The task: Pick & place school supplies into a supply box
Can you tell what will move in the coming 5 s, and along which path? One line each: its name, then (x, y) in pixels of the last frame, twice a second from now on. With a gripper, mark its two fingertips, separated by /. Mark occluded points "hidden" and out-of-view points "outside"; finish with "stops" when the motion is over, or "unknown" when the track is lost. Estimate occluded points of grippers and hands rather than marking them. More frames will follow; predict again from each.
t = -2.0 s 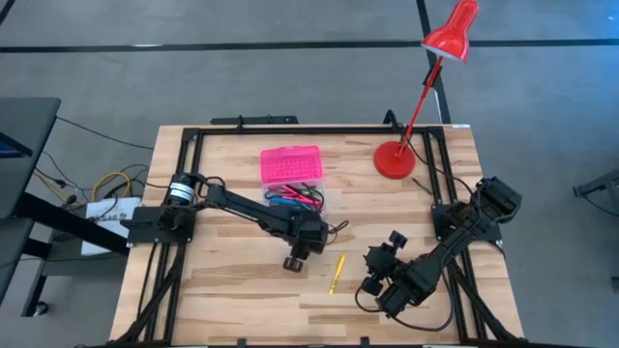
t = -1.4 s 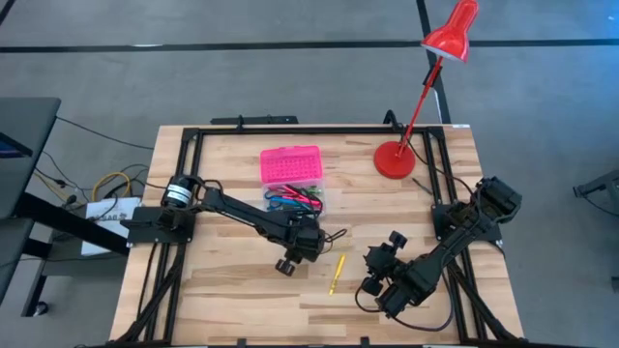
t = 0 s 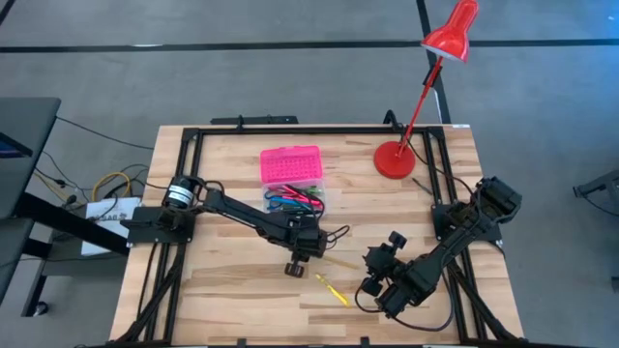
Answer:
wooden pencil: (336, 261) (335, 261) (335, 261) (338, 258) (343, 257) (348, 257) (358, 258) (356, 255) (350, 228) (348, 221) (348, 221)
robot's left gripper: (313, 250)/(312, 253) (318, 247)/(317, 253) (314, 251)/(312, 257) (313, 252)/(313, 253) (318, 250)/(318, 251) (322, 249)/(322, 249) (323, 239)/(323, 240) (322, 237)/(322, 237) (300, 250)/(300, 250) (287, 247)/(287, 247) (269, 236)/(269, 236)
robot's right gripper: (364, 255)/(368, 248) (364, 256)/(368, 248) (364, 255)/(368, 248) (364, 255)/(368, 248) (364, 255)/(368, 248) (369, 256)/(373, 249) (385, 255)/(390, 248) (383, 254)/(388, 247) (367, 236)/(371, 229) (357, 228)/(360, 221) (348, 220)/(348, 213)

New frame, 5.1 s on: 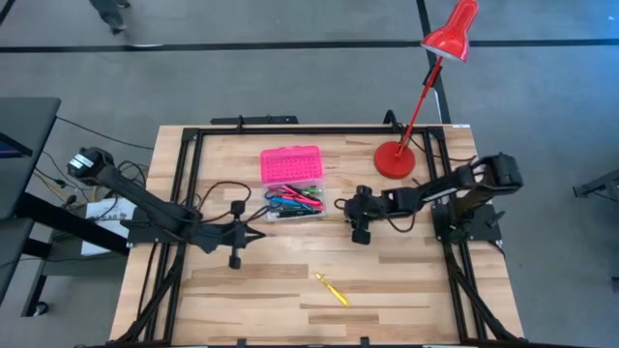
wooden pencil: (348, 220) (348, 220) (349, 220) (348, 225) (345, 234) (342, 239) (338, 240) (325, 226) (305, 202) (296, 204) (296, 204)
robot's left gripper: (267, 235)/(267, 235) (265, 235)/(265, 235) (264, 235)/(264, 235) (263, 235)/(263, 235) (262, 234)/(262, 234) (262, 234)/(262, 234) (262, 233)/(262, 233) (262, 233)/(262, 233) (260, 220)/(260, 220) (259, 222)/(259, 222) (258, 226)/(258, 226)
robot's right gripper: (346, 221)/(346, 213) (348, 221)/(349, 217) (350, 224)/(350, 224) (350, 230)/(350, 230) (350, 238)/(350, 238) (350, 241)/(350, 241) (345, 242)/(345, 242) (329, 226)/(329, 226) (307, 203)/(307, 203) (294, 199)/(294, 199) (296, 201)/(296, 197)

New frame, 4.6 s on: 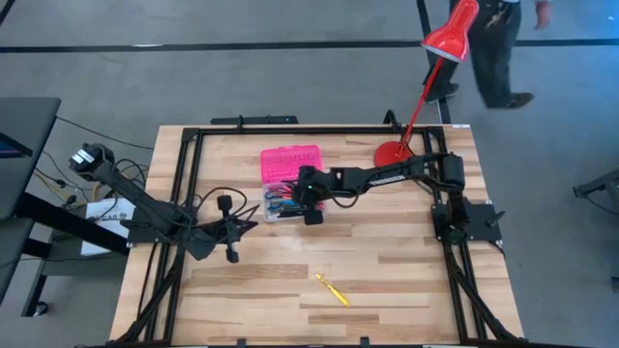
yellow pen: (333, 290) (333, 290) (333, 290) (333, 290) (333, 290) (333, 290) (333, 290) (333, 290) (332, 290) (332, 287) (334, 276)
robot's left gripper: (259, 223)/(259, 223) (258, 226)/(258, 226) (258, 234)/(258, 234) (269, 257)/(269, 257) (302, 271)/(301, 273) (324, 277)/(318, 284) (326, 280)/(321, 287) (325, 275)/(320, 282) (322, 276)/(318, 281) (319, 274)/(319, 275) (317, 261)/(317, 262)
robot's right gripper: (294, 200)/(294, 200) (296, 201)/(296, 196) (305, 210)/(304, 202) (336, 228)/(336, 221) (358, 241)/(359, 233) (363, 246)/(364, 238) stops

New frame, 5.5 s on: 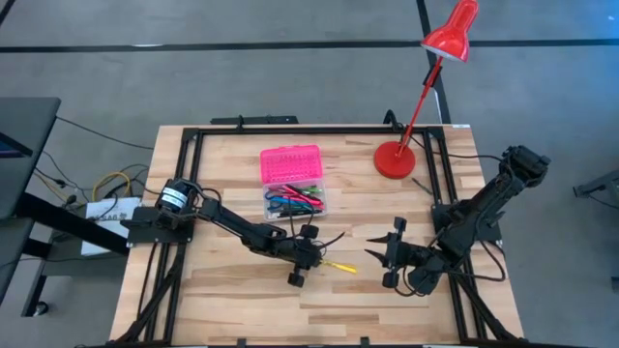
yellow pen: (337, 265) (336, 261) (335, 257) (335, 253) (335, 253) (335, 252) (336, 251) (334, 243) (330, 231) (314, 209) (302, 197)
robot's left gripper: (318, 259)/(317, 259) (319, 252)/(319, 253) (319, 242)/(319, 242) (325, 251)/(325, 252) (331, 246)/(327, 256) (329, 246)/(327, 252) (328, 246)/(328, 248) (330, 246)/(330, 247) (331, 242)/(331, 244) (312, 209)/(312, 210) (292, 195)/(293, 196)

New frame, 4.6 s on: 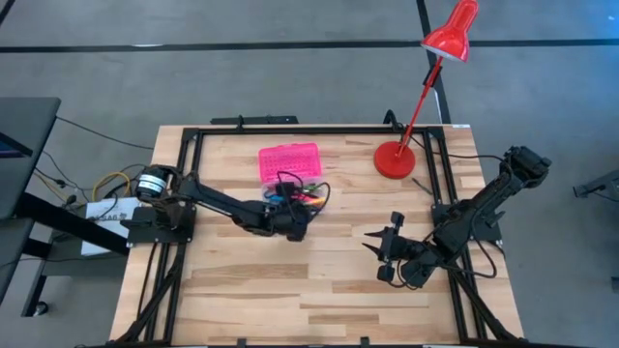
robot's left gripper: (306, 203)/(306, 205) (292, 194)/(293, 196) (292, 190)/(293, 197) (297, 200)/(297, 208) (272, 223)/(272, 232) (251, 212)/(252, 220) stops
robot's right gripper: (363, 243)/(364, 235) (363, 243)/(364, 235) (362, 243)/(364, 235) (359, 226)/(362, 219) (372, 207)/(376, 201) (396, 192)/(402, 188) (413, 185)/(418, 181) (421, 186)/(427, 183) (419, 189)/(424, 185) (418, 190)/(420, 189) (414, 195)/(415, 194)

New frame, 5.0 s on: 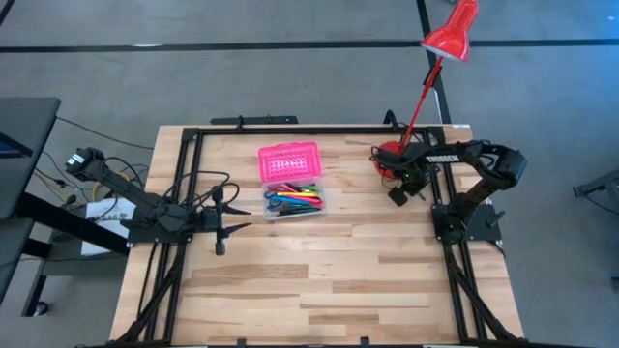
grey pen: (416, 190) (396, 207) (373, 217) (371, 217) (368, 217) (360, 216) (331, 206) (310, 202) (297, 201) stops
robot's left gripper: (252, 214)/(252, 223) (252, 214)/(252, 222) (252, 214)/(252, 222) (252, 214)/(252, 222) (252, 214)/(252, 222) (252, 214)/(252, 223) (251, 210)/(252, 219) (247, 201)/(250, 209) stops
robot's right gripper: (414, 195)/(415, 194) (397, 207)/(398, 207) (374, 220)/(374, 219) (367, 220)/(368, 219) (367, 219)/(368, 218) (361, 219)/(361, 219) (320, 202)/(320, 202) (302, 203)/(302, 203) (290, 208)/(290, 208) (295, 209)/(295, 206) (295, 211)/(294, 203)

